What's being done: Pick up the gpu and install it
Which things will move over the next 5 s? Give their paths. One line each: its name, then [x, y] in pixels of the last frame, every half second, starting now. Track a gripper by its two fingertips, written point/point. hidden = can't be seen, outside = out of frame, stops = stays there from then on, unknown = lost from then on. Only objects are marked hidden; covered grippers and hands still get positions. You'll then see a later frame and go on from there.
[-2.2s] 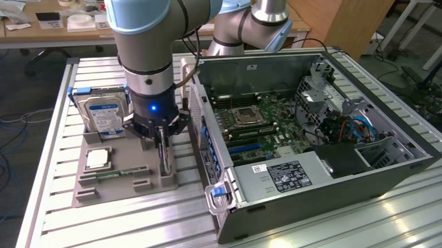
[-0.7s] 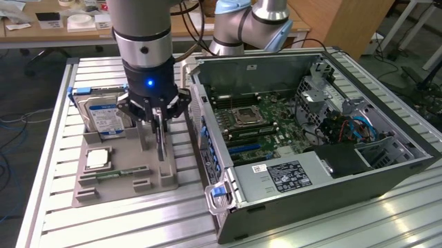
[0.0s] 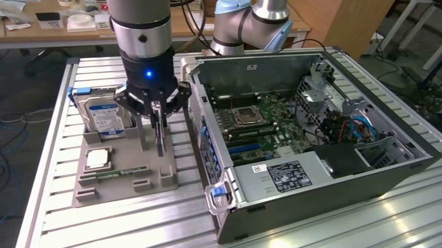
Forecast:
graphics card: [160, 127] [159, 123] [159, 120] [159, 118] [159, 116] [158, 114] [158, 113] stops
gripper: [164, 124]/[155, 125] [163, 120]/[154, 121] [163, 117]/[154, 118] [163, 116]/[154, 117] [163, 116]/[154, 117] [162, 114]/[153, 115] [162, 111]/[153, 112] stops

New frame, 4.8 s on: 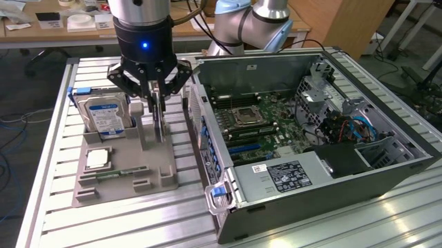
graphics card: [157, 110] [157, 109] [157, 108] [157, 108] [157, 108] [157, 105] [156, 100] [155, 93] [154, 86] [153, 81] [153, 77]
gripper: [162, 109]/[153, 110] [162, 108]/[152, 108] [162, 107]/[152, 108] [162, 107]/[152, 108] [162, 107]/[152, 108] [161, 105]/[152, 105] [161, 100]/[151, 101] [160, 94]/[151, 95] [159, 86]/[149, 87] [159, 81]/[149, 81] [158, 77]/[148, 77]

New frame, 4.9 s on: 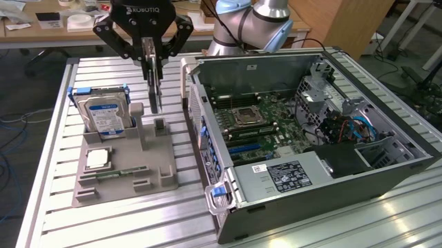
graphics card: [153, 77] [152, 75] [152, 74] [154, 73] [155, 73] [156, 73] [158, 73] [159, 73] [161, 73] stops
gripper: [158, 77]/[148, 78] [158, 74]/[148, 75] [158, 73]/[147, 74] [158, 73]/[147, 74] [159, 73]/[148, 74] [161, 73]/[151, 73] [163, 73]/[152, 73] [164, 73]/[153, 73] [165, 73]/[155, 73] stops

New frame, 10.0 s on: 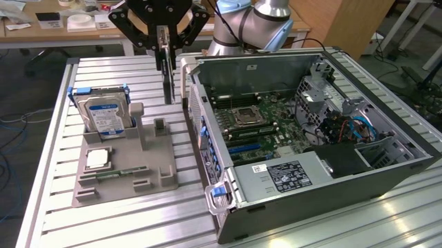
graphics card: [166, 68] [167, 68] [168, 68] [170, 68] [172, 67] [176, 67] [180, 67] [184, 67] [187, 67] [191, 67] [195, 67]
gripper: [171, 68]/[161, 68] [172, 67]/[161, 68] [172, 67]/[162, 68] [173, 67]/[163, 68] [176, 67]/[165, 68] [179, 67]/[168, 67] [182, 67]/[172, 67] [186, 66]/[176, 67] [190, 66]/[180, 66] [193, 66]/[183, 66] [197, 65]/[187, 66]

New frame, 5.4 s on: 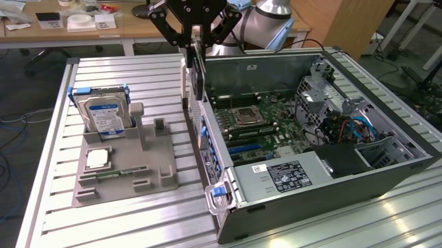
graphics card: [198, 66] [202, 66] [205, 66] [209, 66] [212, 65] [216, 65] [220, 65] [223, 65] [226, 65] [230, 64] [233, 64]
gripper: [200, 65]/[190, 65] [203, 65]/[193, 65] [206, 64]/[197, 65] [210, 64]/[200, 64] [213, 64]/[204, 64] [216, 63]/[207, 64] [220, 63]/[211, 63] [224, 63]/[214, 63] [227, 62]/[218, 63] [231, 62]/[222, 62] [234, 62]/[225, 62]

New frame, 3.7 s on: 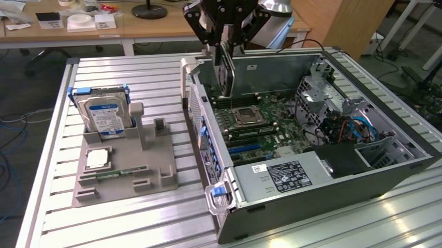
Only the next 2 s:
graphics card: [224, 65] [228, 65] [231, 64] [234, 64] [238, 64]
gripper: [225, 62]/[216, 63] [229, 62]/[219, 62] [232, 62]/[223, 62] [236, 61]/[227, 62] [239, 61]/[230, 62]

